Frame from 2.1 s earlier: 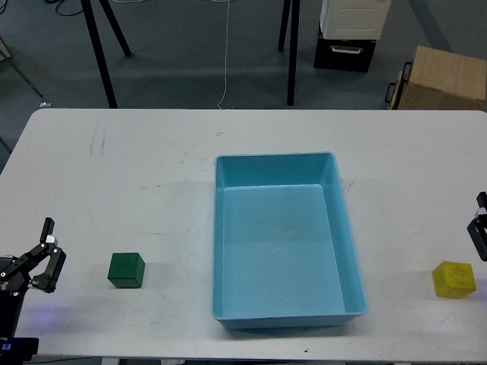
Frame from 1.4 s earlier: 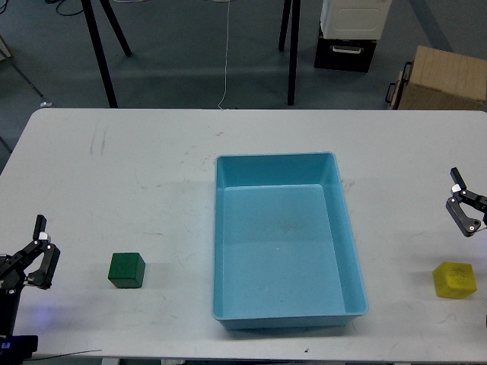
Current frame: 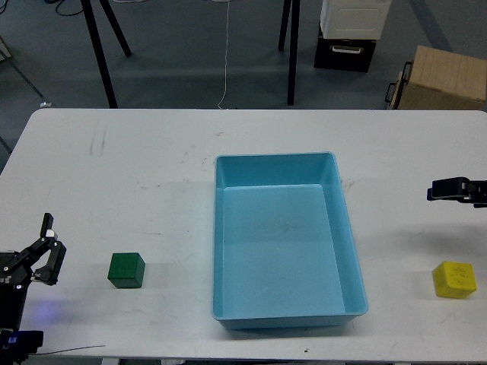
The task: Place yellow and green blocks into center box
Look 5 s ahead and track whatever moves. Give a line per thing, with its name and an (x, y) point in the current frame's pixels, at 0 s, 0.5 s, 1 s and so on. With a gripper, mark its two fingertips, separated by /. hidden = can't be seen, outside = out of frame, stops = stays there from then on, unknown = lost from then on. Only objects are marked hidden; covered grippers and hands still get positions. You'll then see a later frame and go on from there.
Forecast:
yellow block: (454, 280) (454, 280) (452, 281) (445, 275) (414, 232) (326, 184) (292, 217) (278, 226) (271, 230) stops
left gripper: (48, 214)/(0, 214) (50, 218)/(0, 218) (51, 223)/(0, 223) (51, 224)/(0, 224) (51, 224)/(0, 224) (51, 225)/(0, 225) (52, 227)/(0, 227) (52, 227)/(0, 227) (53, 227)/(0, 227) (53, 221)/(0, 221) (54, 216)/(0, 216)
right gripper: (430, 195)/(435, 188) (429, 248)/(431, 241) (425, 275)/(426, 269) (422, 271)/(424, 267) (393, 228)/(398, 224) (307, 172)/(316, 169) (275, 206)/(275, 210) (262, 212)/(261, 215) (260, 178)/(262, 161) (310, 91)/(304, 43) (414, 30)/(467, 15)

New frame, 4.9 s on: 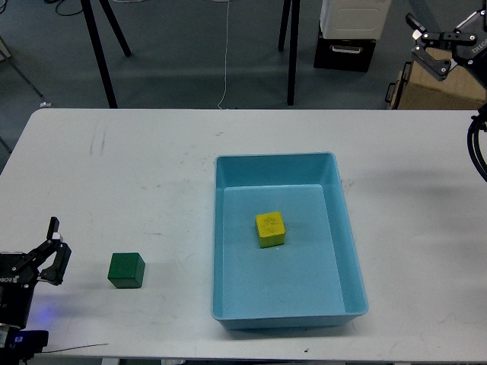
left gripper: (54, 217)/(0, 217) (53, 205)/(0, 205) (43, 199)/(0, 199) outside outside (100, 138)/(81, 84) (99, 199)/(124, 168) (104, 204)/(109, 198) (135, 224)/(134, 219) (149, 242)/(149, 236) (150, 253)/(150, 247)
right gripper: (409, 15)/(464, 0) (456, 143)/(485, 129) (451, 170)/(485, 160) (450, 171)/(485, 160) (450, 171)/(485, 160) (443, 176)/(485, 165) (448, 173)/(485, 163) (452, 174)/(485, 163) stops

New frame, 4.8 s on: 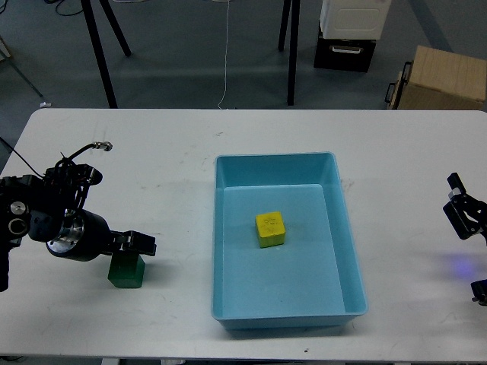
green block: (126, 270) (126, 270) (110, 249) (139, 185) (224, 147) (257, 194) (275, 218) (278, 219) stops
left gripper: (152, 249)/(153, 243) (145, 259)/(145, 253) (127, 243)/(127, 239) (156, 180)/(155, 177) (244, 141)/(245, 138) (280, 189)/(278, 190) (302, 206)/(299, 211) (311, 171)/(314, 174) (285, 84)/(281, 85) (151, 7)/(128, 5) (25, 64)/(0, 63)
right gripper: (452, 175)/(485, 164) (455, 176)/(485, 165) (457, 176)/(485, 165) (458, 176)/(485, 165) (463, 179)/(485, 168) (471, 182)/(485, 171) (476, 185)/(485, 174) (475, 186)/(485, 175) (472, 185)/(485, 174) (468, 182)/(485, 171) (466, 197)/(485, 186)

